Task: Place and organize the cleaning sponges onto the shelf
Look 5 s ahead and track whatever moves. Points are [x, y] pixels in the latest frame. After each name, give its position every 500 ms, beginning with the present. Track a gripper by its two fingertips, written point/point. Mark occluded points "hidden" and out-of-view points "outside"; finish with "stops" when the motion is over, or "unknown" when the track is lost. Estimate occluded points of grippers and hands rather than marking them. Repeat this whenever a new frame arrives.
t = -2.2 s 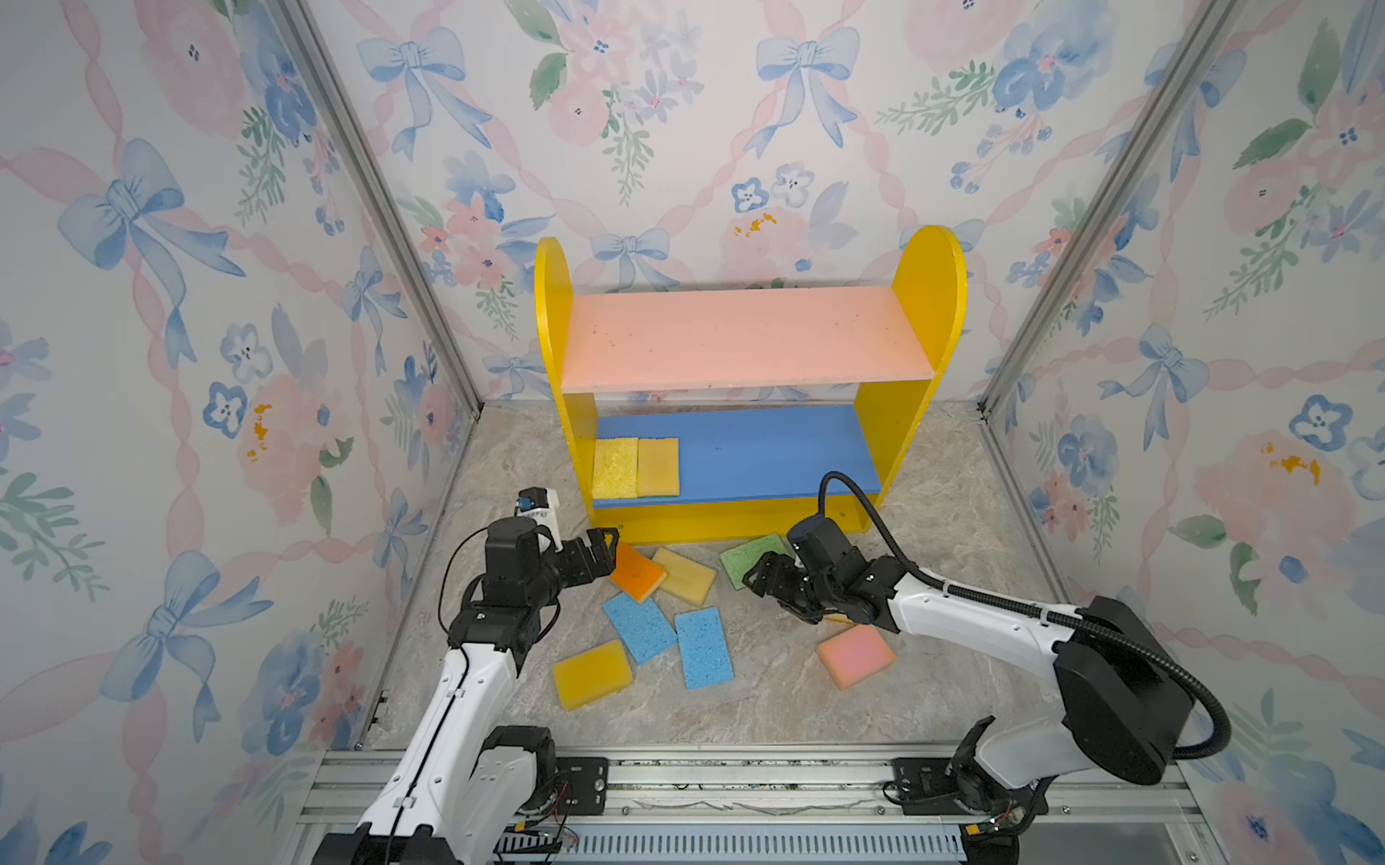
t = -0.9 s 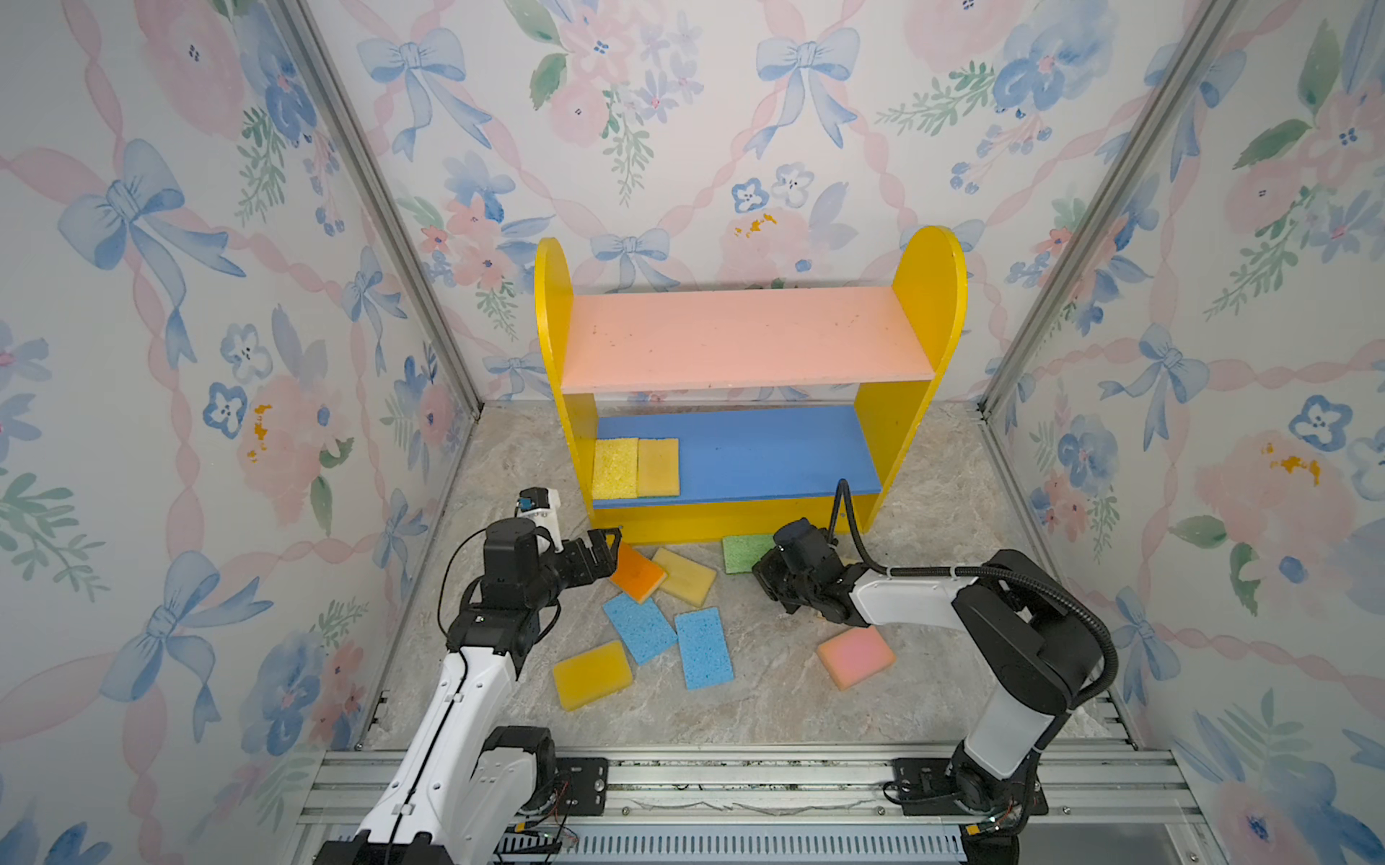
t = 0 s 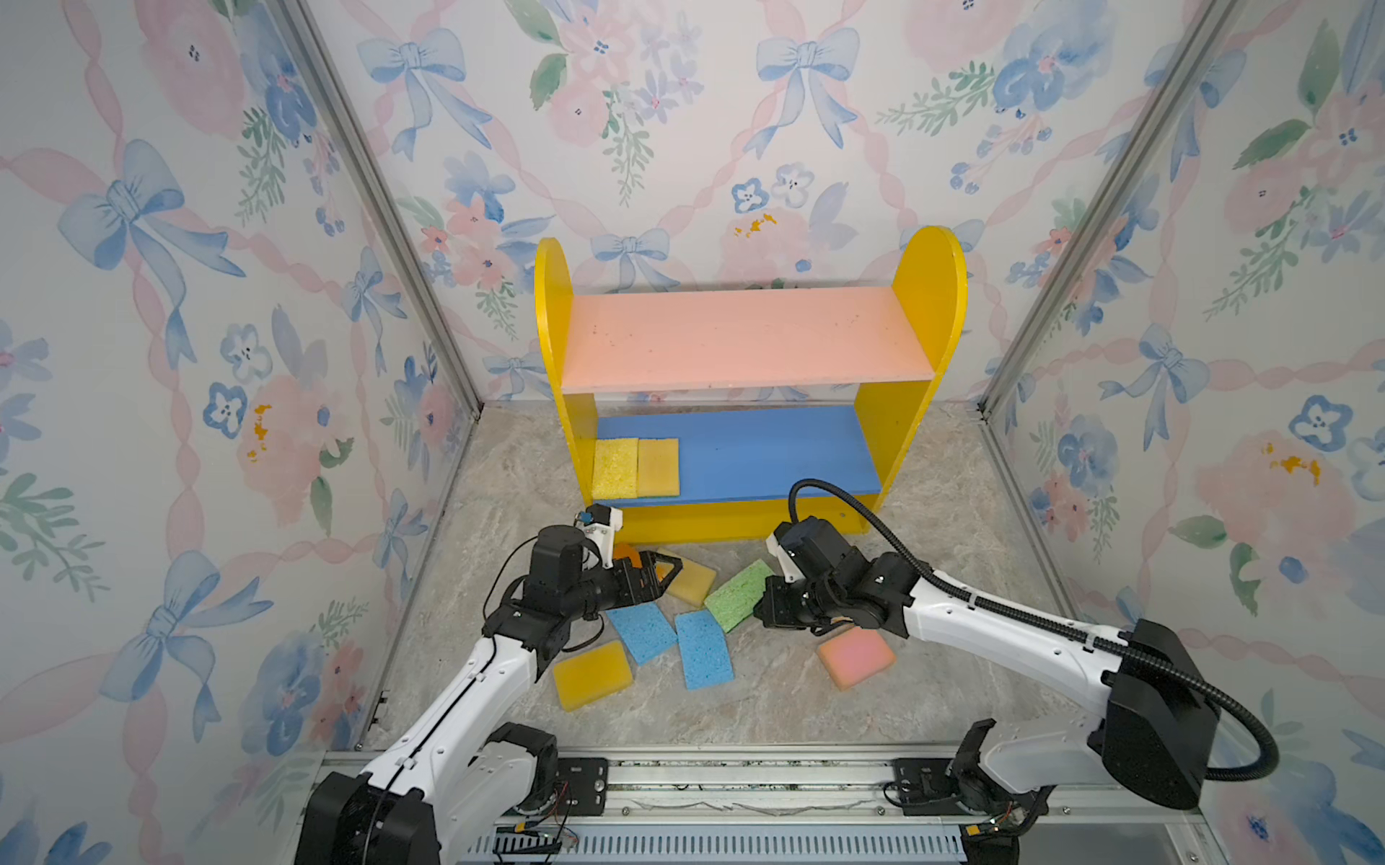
green sponge: [742, 595] [718, 587] [702, 579] [690, 559] [669, 531] [660, 522] [657, 519] [677, 506] [710, 484] [717, 468] [705, 466]
robot's left gripper: [641, 572]/[679, 563] [677, 587]/[701, 569] [697, 576]/[707, 565] [698, 556]/[700, 553] [659, 518]/[659, 513] [653, 516]/[652, 511] [655, 517]/[654, 512] [656, 523]/[652, 504] [617, 537]/[626, 507] [582, 535]/[609, 509] [576, 544]/[609, 523]
robot's right gripper: [757, 610]/[758, 610] [737, 607]/[738, 607] [720, 598]/[721, 597] [727, 576]/[748, 573] [718, 553]/[738, 558] [688, 545]/[700, 551] [674, 548]/[682, 551] [677, 546]/[679, 547] [724, 512]/[727, 513] [731, 487]/[734, 489] [717, 487]/[721, 489]

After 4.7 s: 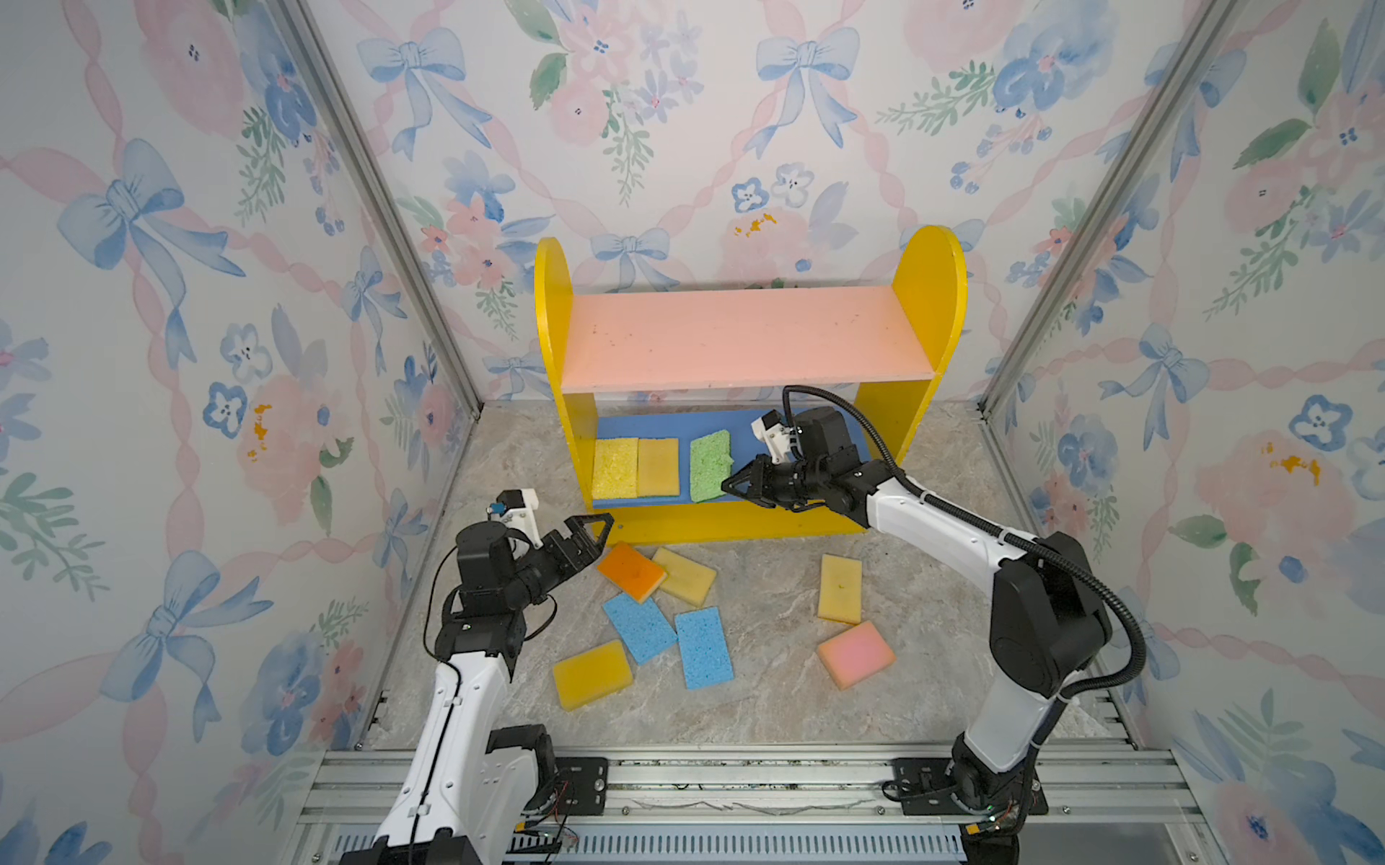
robot's left gripper: [579, 542]/[610, 518] [576, 547]/[610, 526] [577, 549]/[610, 528] [576, 552]/[609, 531] [575, 553]/[608, 532] [575, 555]/[609, 534] [577, 556]/[610, 535] [616, 572]/[651, 558] [618, 585]/[653, 568] stops
robot's right gripper: [724, 485]/[727, 487] [714, 486]/[719, 488] [716, 480]/[720, 483] [711, 482]/[719, 487] [705, 480]/[727, 485] [694, 483]/[718, 485] [717, 502]/[750, 502] [725, 614]/[769, 605] [704, 626]/[747, 626] [697, 585]/[729, 598] [697, 579]/[715, 588]

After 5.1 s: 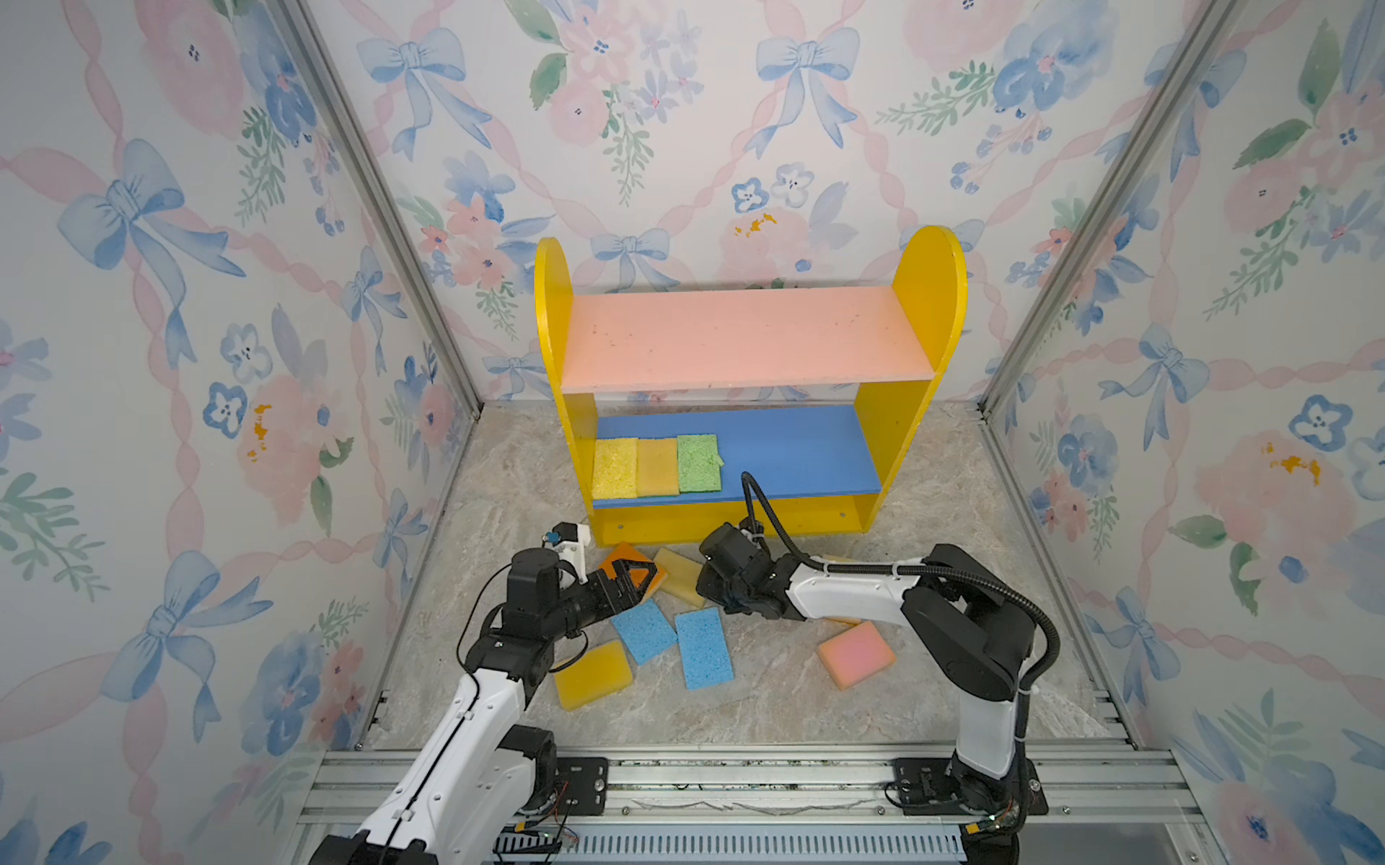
pale yellow sponge: [679, 575] [684, 573] [727, 567] [729, 567] [731, 575] [729, 571] [736, 559] [742, 545] [738, 541] [739, 520] [741, 495]
orange sponge: [632, 573] [634, 573] [662, 580] stops
robot's left gripper: [618, 585]/[654, 568] [620, 585]/[655, 569] [652, 590]/[683, 576] [695, 581]/[720, 570] [708, 567]/[717, 563] [710, 546]/[714, 545] [715, 531]/[717, 531] [719, 518]/[721, 518] [714, 517]/[716, 516] [665, 511]/[699, 508] [576, 509]/[623, 501]
robot's right gripper: [699, 580]/[713, 586] [708, 572]/[714, 575] [758, 567]/[765, 569] [757, 567]/[765, 570] [750, 567]/[780, 576] [777, 563]/[817, 559] [754, 582]/[786, 570] [748, 580]/[767, 571] [757, 570]/[762, 569] [788, 530]/[796, 531] [772, 494]/[781, 496]

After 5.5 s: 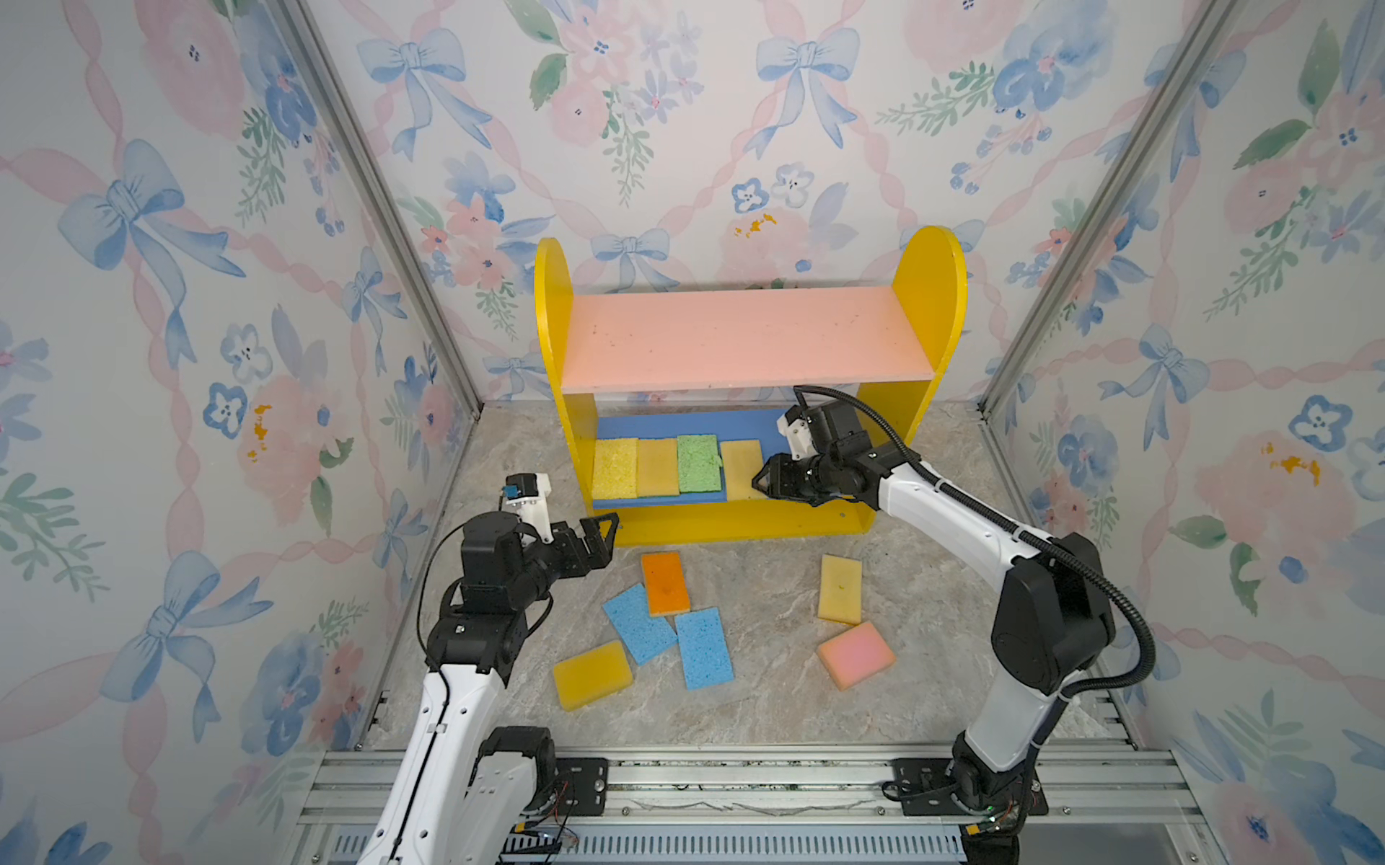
pale yellow sponge: [840, 588] [840, 588] [840, 588] [840, 588] [840, 588] [840, 588] [840, 588] [840, 588] [840, 588] [838, 590] [803, 584]
robot's left gripper: [566, 525]/[616, 517] [566, 530]/[616, 521] [566, 532]/[616, 523] [567, 536]/[616, 527] [567, 536]/[617, 528] [566, 536]/[616, 528] [590, 542]/[636, 538] [654, 580]/[698, 579] [673, 589]/[717, 589] stops
robot's right gripper: [754, 482]/[771, 485] [753, 473]/[772, 477] [760, 472]/[772, 475] [762, 466]/[773, 470] [745, 463]/[761, 468] [743, 459]/[770, 467] [757, 478]/[798, 482] [825, 570]/[878, 578] [827, 590]/[878, 603] [811, 586]/[860, 596] [811, 584]/[847, 587]

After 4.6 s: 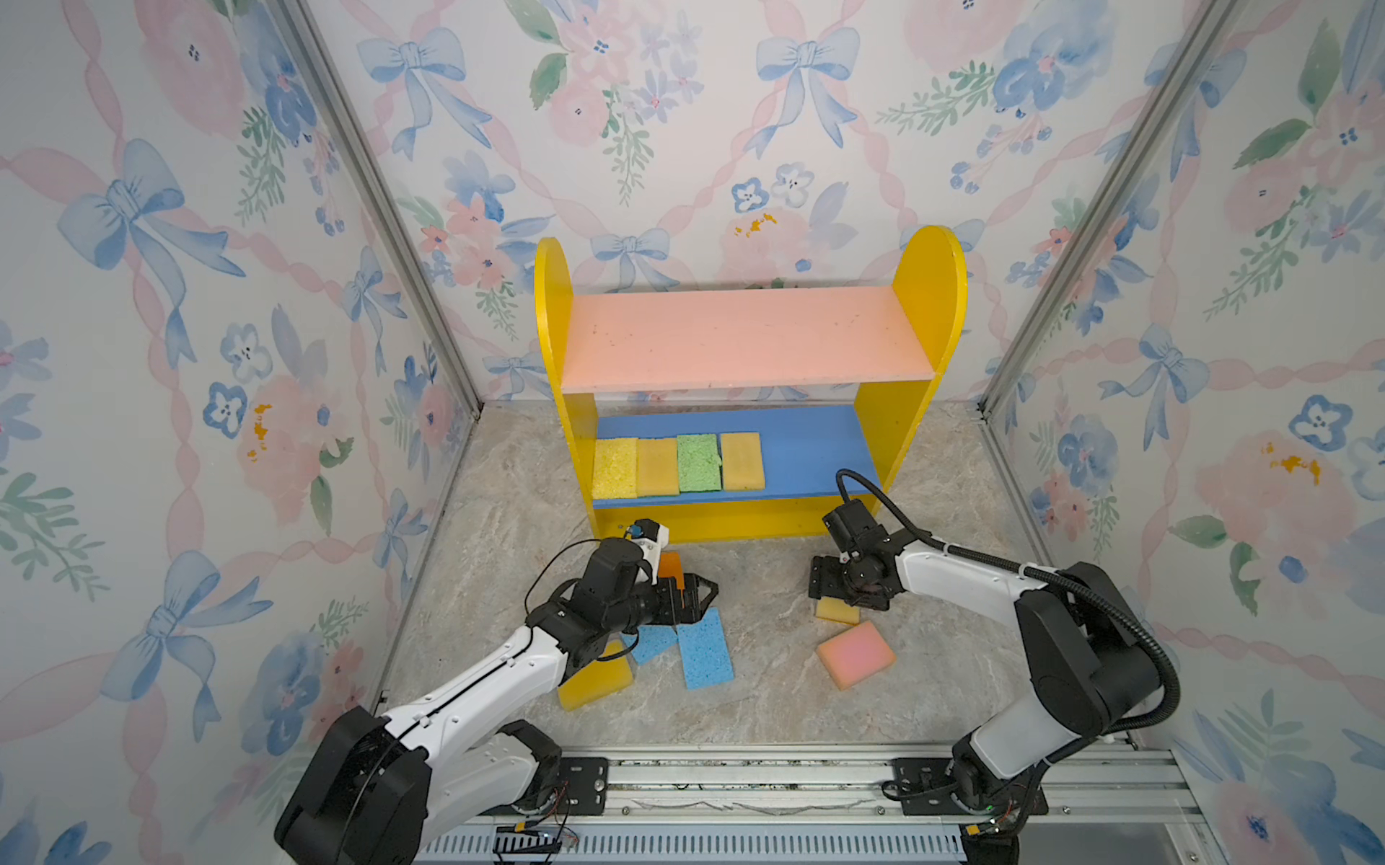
pale yellow sponge: [838, 590] [794, 582] [751, 574] [728, 571] [718, 571] [722, 559] [725, 550] [723, 549] [726, 544] [771, 497] [795, 463]
robot's left gripper: [672, 590]/[716, 589] [672, 589]/[715, 587] [691, 573]/[726, 564] [703, 560]/[719, 555] [707, 558]/[712, 556] [706, 533]/[710, 530] [708, 529]/[712, 526] [707, 527]/[710, 524] [699, 528]/[711, 518] [635, 515]/[653, 500] [541, 516]/[588, 498]
robot's right gripper: [812, 589]/[857, 597] [806, 579]/[842, 580] [738, 583]/[769, 571] [713, 593]/[742, 578] [747, 567]/[781, 558] [761, 565]/[780, 569] [747, 569]/[758, 572] [749, 567]/[755, 569] [749, 565]/[753, 565] [797, 517]/[803, 518] [811, 484]/[821, 486]

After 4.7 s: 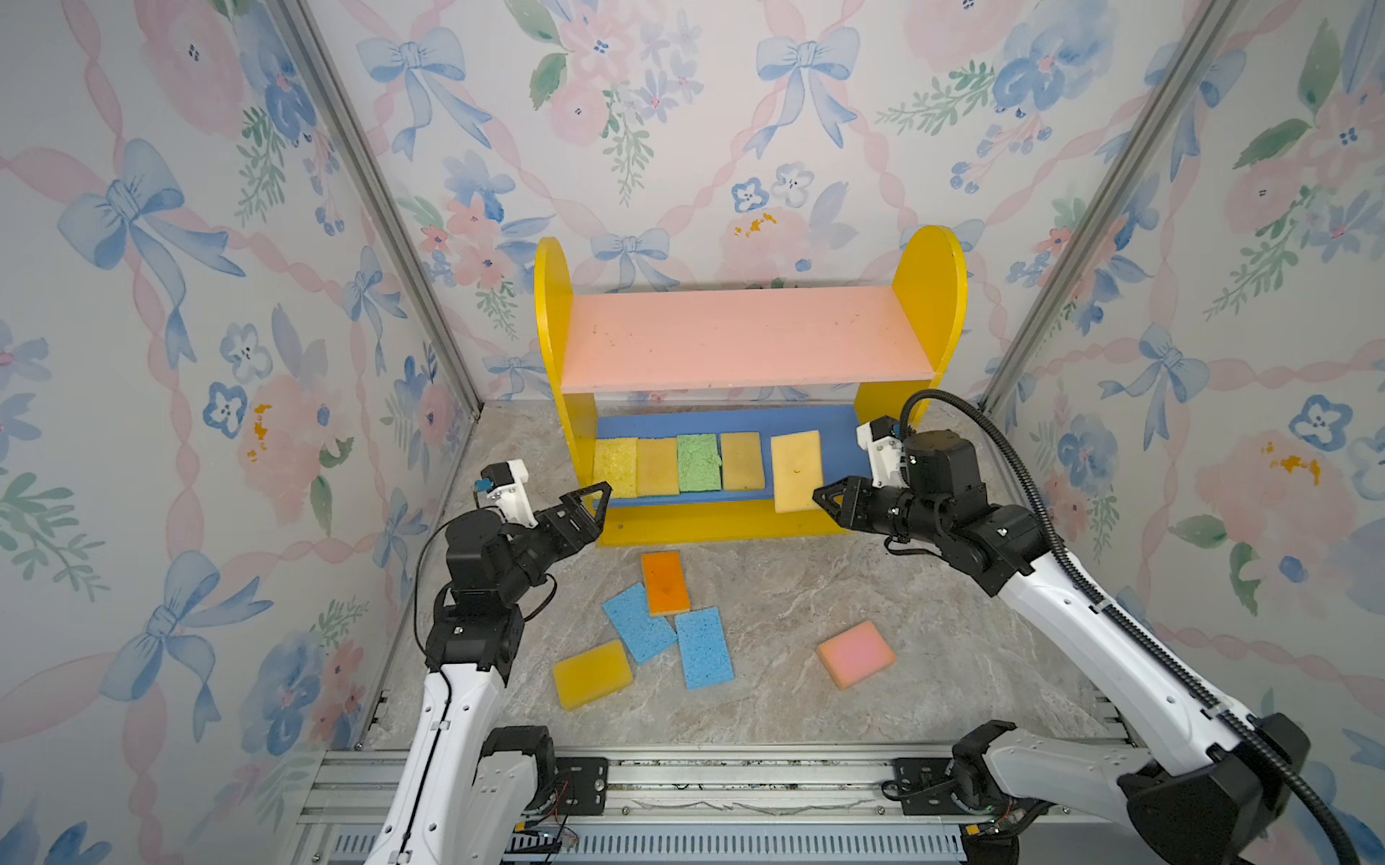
robot's left gripper: [572, 506]/[608, 487] [537, 529]/[587, 511] [539, 544]/[589, 526] [539, 544]/[589, 527] [540, 545]/[590, 527] [542, 545]/[591, 527] [542, 545]/[591, 527] [543, 545]/[592, 527] [568, 545]/[617, 535] [611, 554]/[657, 554] [612, 557]/[658, 557]
robot's right gripper: [815, 494]/[824, 496] [808, 475]/[818, 476] [801, 469]/[810, 470] [788, 465]/[817, 471] [771, 450]/[799, 460] [763, 451]/[791, 461] [769, 451]/[801, 461] [777, 454]/[813, 461] [793, 519]/[846, 522] [869, 638]/[925, 666] [854, 640]/[903, 683]

